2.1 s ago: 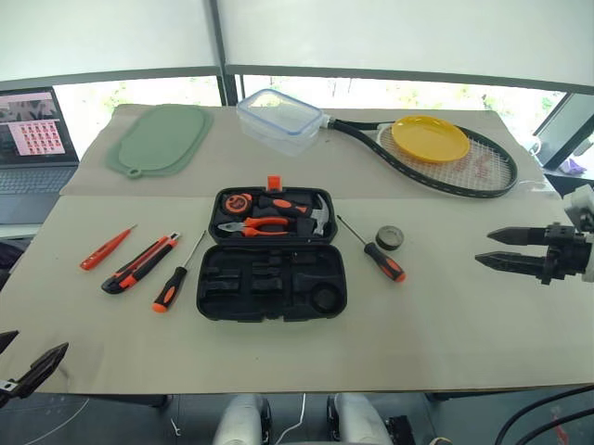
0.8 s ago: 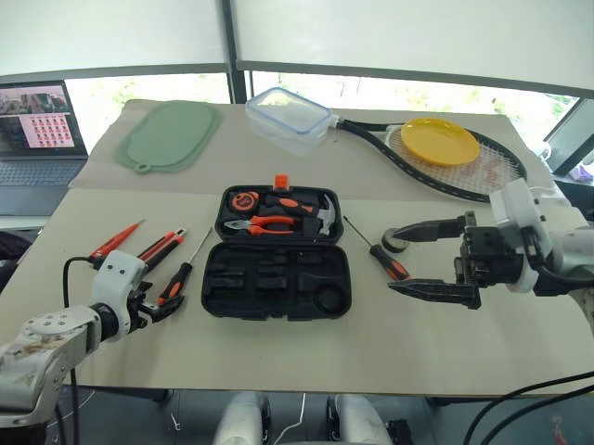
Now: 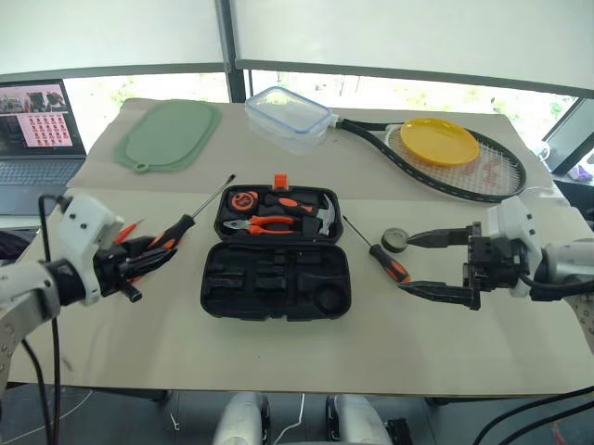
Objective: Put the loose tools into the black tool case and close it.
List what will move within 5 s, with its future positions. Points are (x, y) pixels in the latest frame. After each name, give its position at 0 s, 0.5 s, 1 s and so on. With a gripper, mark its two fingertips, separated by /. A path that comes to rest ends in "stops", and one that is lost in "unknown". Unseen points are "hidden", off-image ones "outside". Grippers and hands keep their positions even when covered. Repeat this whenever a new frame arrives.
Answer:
black and orange flathead screwdriver: (185, 223) (252, 242) (267, 251) (270, 253) (270, 253) (271, 254) (272, 254) (269, 255) stops
black and orange Phillips screwdriver: (380, 253) (378, 253) (381, 252) (381, 252) (382, 252) (382, 252) (382, 252) (380, 252) (374, 252) (390, 261) (399, 272)
left gripper: (158, 237)/(177, 249) (226, 245)/(226, 255) (242, 248)/(240, 257) (254, 247)/(251, 257) (252, 238)/(246, 246) (260, 250)/(258, 256) (259, 246)/(258, 259) (246, 219)/(255, 265) (251, 226)/(260, 273) (247, 224)/(255, 269) (240, 231)/(248, 275)
right gripper: (406, 241)/(397, 286) (411, 242)/(402, 285) (403, 237)/(391, 278) (401, 237)/(388, 279) (394, 243)/(383, 284) (395, 243)/(383, 283) (419, 254)/(403, 290) (498, 278)/(469, 301) (441, 256)/(413, 272) (420, 272)/(398, 282) (428, 285)/(415, 295)

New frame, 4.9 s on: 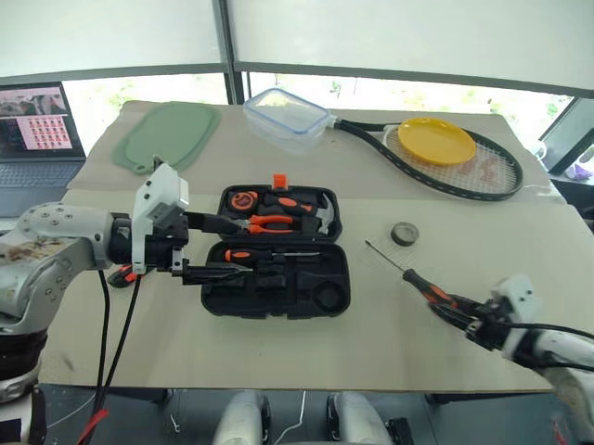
black and orange Phillips screwdriver: (415, 279) (334, 242) (296, 263) (294, 264) (291, 264) (290, 265) (287, 266) (285, 266) (290, 265) stops
orange and black utility knife: (146, 259) hidden (144, 258) (142, 259) (140, 260) (138, 261) (136, 262) (134, 263) (141, 258) stops
left gripper: (244, 226)/(252, 271) (223, 249)/(229, 292) (209, 254)/(219, 300) (210, 250)/(220, 297) (211, 247)/(221, 293) (190, 253)/(206, 295) (165, 261)/(187, 297) (139, 269)/(168, 299) (60, 267)/(95, 292) (67, 239)/(99, 261) (95, 238)/(114, 248)
right gripper: (444, 296)/(429, 304) (368, 241)/(359, 261) (323, 255)/(326, 271) (316, 248)/(321, 270) (310, 241)/(316, 269) (311, 233)/(310, 257) (318, 225)/(317, 250) (325, 218)/(324, 243) (343, 219)/(345, 265) (359, 225)/(356, 276) (372, 221)/(367, 275)

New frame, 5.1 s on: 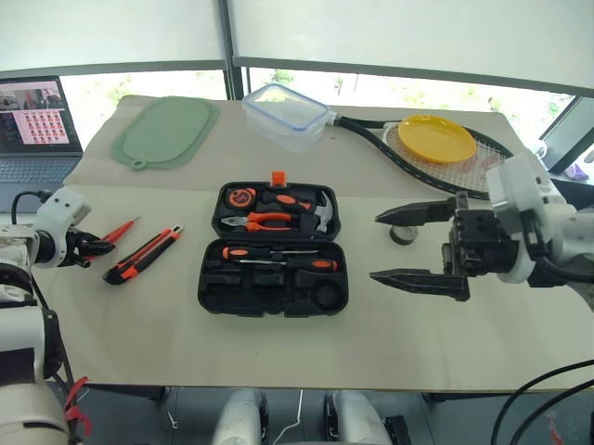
orange voltage tester pen: (110, 239) (135, 222) (219, 253) (259, 279) (255, 274) stops
left gripper: (100, 239)/(116, 247) (131, 220)/(139, 228) (206, 246)/(209, 258) (244, 269)/(242, 284) (245, 263)/(239, 282) (245, 257)/(237, 280) (249, 261)/(251, 266) stops
right gripper: (375, 220)/(369, 274) (381, 234)/(374, 286) (385, 248)/(378, 299) (385, 251)/(376, 301) (383, 249)/(372, 298) (381, 247)/(368, 295) (378, 247)/(365, 293) stops

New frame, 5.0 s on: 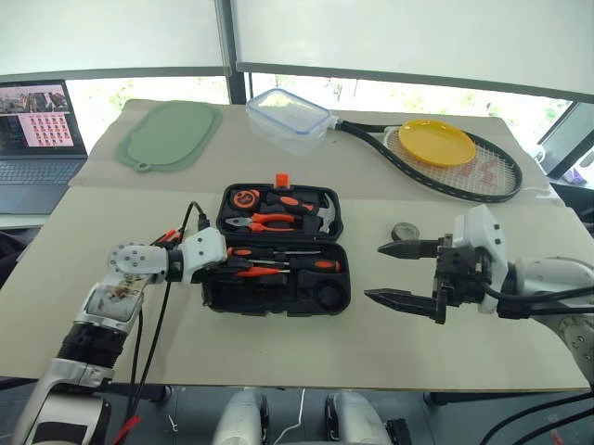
orange and black utility knife: (148, 256) (143, 259) (141, 259) (148, 256) (138, 260) (152, 255) (238, 277) (260, 294) stops
left gripper: (252, 263)/(251, 268) (235, 260)/(236, 267) (171, 242)/(186, 258) (56, 274)/(91, 298) (120, 249)/(142, 272) (141, 254)/(154, 269) (224, 269)/(222, 296) (242, 281)/(239, 306) (245, 281)/(240, 309) (247, 285)/(243, 306) (250, 291)/(247, 301)
right gripper: (377, 249)/(364, 292) (376, 246)/(363, 288) (363, 233)/(352, 276) (344, 232)/(337, 279) (345, 243)/(339, 292) (346, 243)/(338, 293) (349, 242)/(340, 290) (352, 245)/(340, 290) (353, 248)/(340, 293) stops

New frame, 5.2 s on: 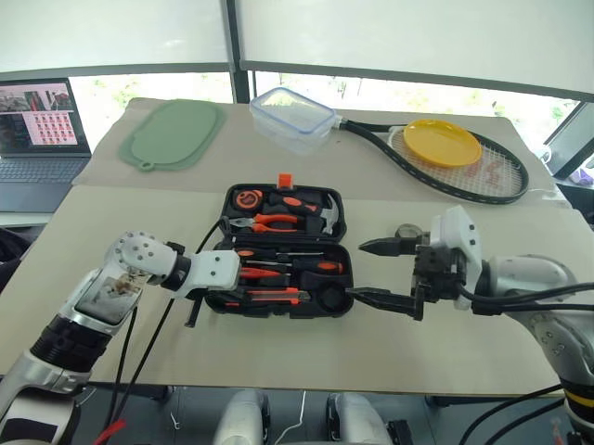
black tool case: (280, 252) (274, 253) (271, 253) (270, 254) (272, 253) (275, 252) (275, 252) (275, 252) (281, 261) (289, 280) (293, 287)
black and orange flathead screwdriver: (271, 254) (264, 255) (261, 255) (260, 256) (262, 255) (266, 255) (266, 255) (266, 255) (271, 262) (278, 281) (281, 288)
black and orange Phillips screwdriver: (297, 266) (291, 266) (288, 266) (287, 266) (289, 266) (293, 266) (293, 266) (293, 266) (298, 273) (307, 292) (311, 299)
orange voltage tester pen: (253, 273) (247, 274) (244, 275) (243, 275) (244, 274) (247, 273) (247, 273) (247, 273) (252, 283) (260, 305) (264, 313)
orange and black utility knife: (263, 297) (257, 298) (254, 299) (254, 299) (255, 298) (258, 298) (258, 298) (258, 298) (263, 308) (272, 332) (277, 341)
roll of black tape: (408, 235) (402, 233) (399, 231) (379, 239) (346, 265) (330, 289) (328, 295) (328, 296) (336, 304) (348, 325) (354, 334)
left gripper: (251, 294)/(248, 299) (259, 242)/(260, 277) (266, 217)/(271, 268) (268, 228)/(277, 275) (270, 235)/(280, 282) (271, 237)/(280, 285) (238, 235)/(248, 270) (208, 247)/(210, 261) (208, 266)/(206, 273) (207, 291)/(209, 301) (219, 270)/(219, 278)
right gripper: (358, 247)/(345, 291) (406, 235)/(389, 268) (410, 229)/(393, 253) (372, 238)/(365, 251) (341, 266)/(337, 277) (324, 287)/(323, 305) (343, 261)/(340, 285) (359, 249)/(356, 261) (360, 260)/(358, 265) (371, 282)/(369, 290) (369, 258)/(367, 264)

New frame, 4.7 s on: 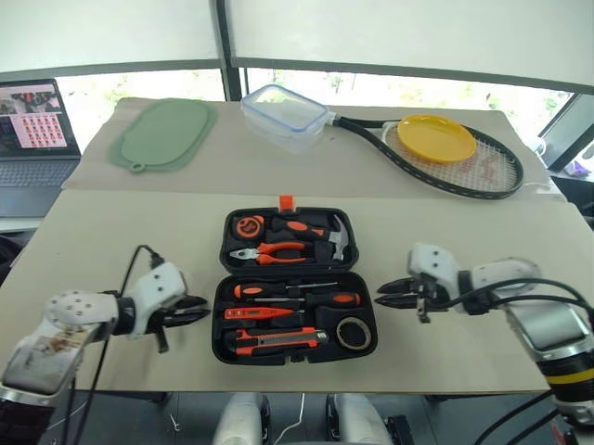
black tool case: (292, 287) (294, 287) (291, 288) (291, 283) (299, 235) (301, 253) (303, 272) (303, 286) (301, 279) stops
black and orange flathead screwdriver: (280, 288) (282, 288) (278, 289) (279, 287) (286, 253) (288, 262) hidden hidden hidden hidden hidden
black and orange Phillips screwdriver: (310, 299) (312, 299) (308, 299) (309, 298) (315, 265) (316, 273) hidden hidden hidden hidden hidden
orange voltage tester pen: (263, 313) (265, 312) (261, 313) (262, 311) (269, 274) (270, 282) hidden hidden hidden hidden hidden
orange and black utility knife: (276, 341) (278, 340) (274, 341) (275, 338) (282, 300) (283, 306) hidden hidden hidden hidden hidden
roll of black tape: (354, 334) (355, 335) (352, 333) (353, 331) (354, 296) (355, 302) hidden hidden hidden hidden hidden
left gripper: (207, 300)/(210, 311) (226, 249)/(226, 256) (230, 245)/(229, 250) (226, 241)/(225, 247) (229, 203)/(227, 210) (225, 225)/(226, 232) (220, 224)/(220, 229) (236, 224)/(236, 228) (248, 263)/(247, 268) (313, 264)/(310, 271) (317, 281)/(314, 286)
right gripper: (376, 291)/(373, 300) (365, 236)/(363, 240) (354, 241)/(353, 246) (354, 239)/(353, 244) (369, 212)/(369, 218) (373, 241)/(370, 247) (370, 303)/(368, 308) (366, 347)/(365, 351) (361, 280)/(360, 284) (356, 315)/(355, 319) (336, 315)/(334, 319)

